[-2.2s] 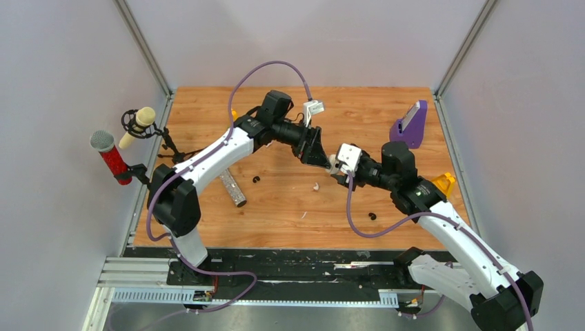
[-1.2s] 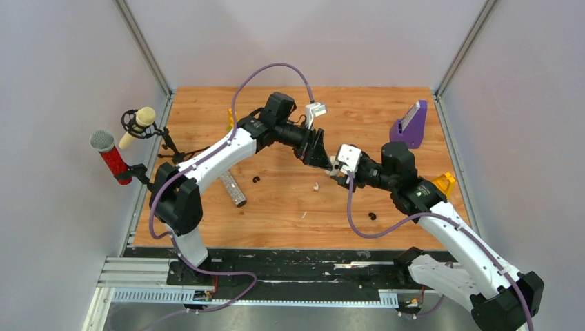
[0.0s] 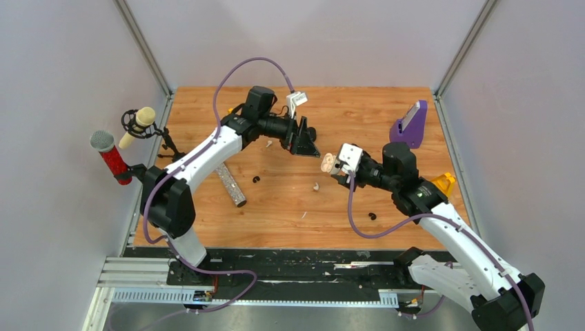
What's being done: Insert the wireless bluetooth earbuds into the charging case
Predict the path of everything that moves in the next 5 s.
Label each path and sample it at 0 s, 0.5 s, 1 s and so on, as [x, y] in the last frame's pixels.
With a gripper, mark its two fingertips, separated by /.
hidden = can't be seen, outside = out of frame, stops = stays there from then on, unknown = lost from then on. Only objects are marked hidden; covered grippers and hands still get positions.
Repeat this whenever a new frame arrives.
robot's left gripper: [312, 148]/[320, 155] [319, 159]/[327, 167] [321, 160]/[326, 166] [323, 163]/[325, 165] [323, 162]/[326, 165] [323, 162]/[326, 165] [323, 162]/[326, 165] [323, 163]/[326, 166] [324, 164]/[325, 165] [324, 164]/[324, 165] [320, 161]/[321, 161]

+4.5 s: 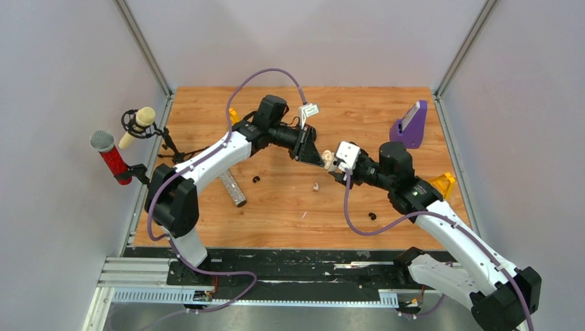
white charging case: [329, 161] [327, 159] [285, 145] [252, 156] [252, 160] [254, 162] stops
robot's left gripper: [324, 164]/[324, 165] [320, 161]/[321, 162] [277, 144]/[279, 146] [242, 156]/[244, 157] [244, 159]/[246, 160] [246, 162]/[248, 164] stops
robot's right gripper: [329, 172]/[336, 155] [326, 180]/[338, 150] [326, 182]/[337, 154] [317, 189]/[327, 171] [314, 185]/[321, 175] [314, 196]/[321, 188] [314, 192]/[318, 187] [323, 185]/[327, 179] [326, 181]/[331, 174] [317, 185]/[322, 180] [320, 182]/[328, 176]

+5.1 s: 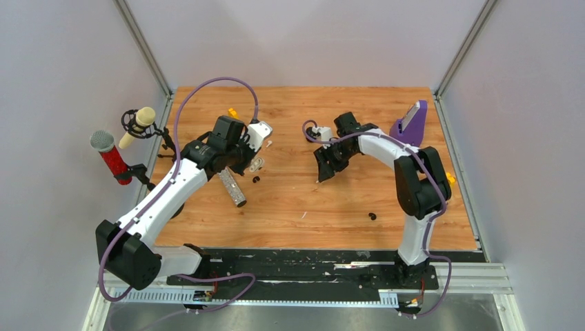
white charging case: [257, 165] [257, 165] [257, 165] [257, 164] [257, 164] [257, 164] [262, 163] [274, 158] [288, 163] [293, 165] [271, 157]
white earbud: [319, 181] [319, 181] [318, 183] [317, 184] [317, 185] [316, 185] [317, 180] [318, 169] [319, 158] [314, 186] [314, 186]
robot's left gripper: [247, 163]/[249, 164] [247, 163]/[249, 164] [247, 163]/[249, 164] [247, 163]/[249, 164] [247, 162]/[249, 164] [247, 162]/[249, 163] [251, 164]/[253, 166] [265, 157]/[266, 159] [282, 162]/[283, 163] [283, 166]/[285, 167] [262, 157]/[264, 158]
robot's right gripper: [320, 181]/[327, 175] [319, 182]/[326, 178] [318, 182]/[323, 180] [318, 182]/[322, 180] [315, 182]/[320, 180] [315, 182]/[318, 181] [318, 175]/[320, 174] [318, 165]/[319, 164] [320, 144]/[321, 142] [321, 146]/[324, 142] [322, 172]/[328, 168]

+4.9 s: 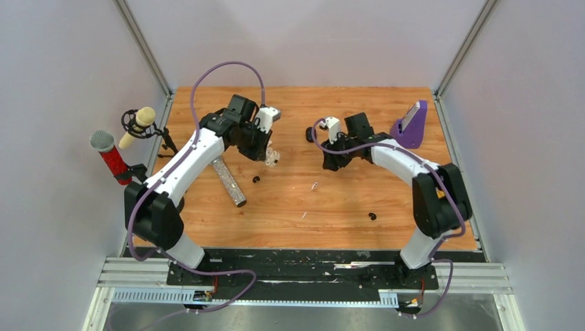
white charging case: [271, 157] [270, 156] [270, 155] [270, 156] [276, 161] [290, 176] [296, 185] stops
robot's left gripper: [263, 158]/[264, 159] [261, 157]/[263, 158] [261, 156]/[263, 157] [262, 156]/[263, 157] [264, 158]/[266, 159] [281, 175]/[283, 176] [290, 185]/[291, 186] [290, 180]/[292, 181] [292, 182]/[293, 183] stops
robot's right gripper: [324, 167]/[329, 162] [312, 181]/[319, 175] [312, 189]/[317, 184] [316, 183]/[318, 180] [320, 176]/[322, 172] [319, 153]/[321, 149] [311, 176]/[311, 171] [307, 181]/[307, 176] stops

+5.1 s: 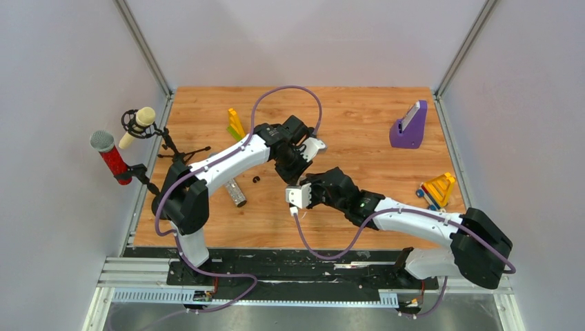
white charging case: [300, 187] [299, 187] [299, 187] [299, 187] [299, 187] [296, 183] [288, 176] [278, 171] [274, 173] [271, 177] [270, 178]
robot's left gripper: [293, 184]/[295, 185] [293, 184]/[295, 185] [294, 185]/[295, 186] [293, 185]/[295, 187] [293, 186]/[294, 188] [291, 182]/[292, 184] [278, 172]/[280, 174] [272, 167]/[273, 168] [268, 169]/[269, 171] [264, 174]/[266, 175] [264, 174]/[266, 176]
robot's right gripper: [306, 181]/[306, 176] [306, 180]/[306, 176] [307, 181]/[307, 177] [306, 183]/[306, 178] [306, 184]/[305, 179] [316, 187]/[315, 177] [338, 178]/[342, 162] [325, 173]/[333, 165] [317, 179]/[327, 173] [316, 184]/[325, 178] [316, 188]/[324, 182]

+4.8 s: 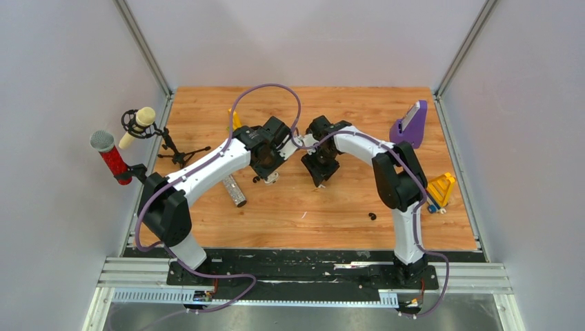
white charging case: [271, 177] [270, 178] [273, 179] [282, 181] [296, 181] [301, 182] stops
robot's left gripper: [264, 174]/[265, 176] [264, 175]/[265, 176] [264, 176]/[265, 177] [275, 178]/[276, 179] [292, 178]/[293, 179] [297, 176]/[298, 178] stops
robot's right gripper: [317, 186]/[324, 180] [316, 189]/[321, 184] [319, 188]/[321, 185] [325, 174]/[327, 170] [316, 166]/[317, 161] [308, 176]/[309, 171] [304, 178]/[305, 173] stops

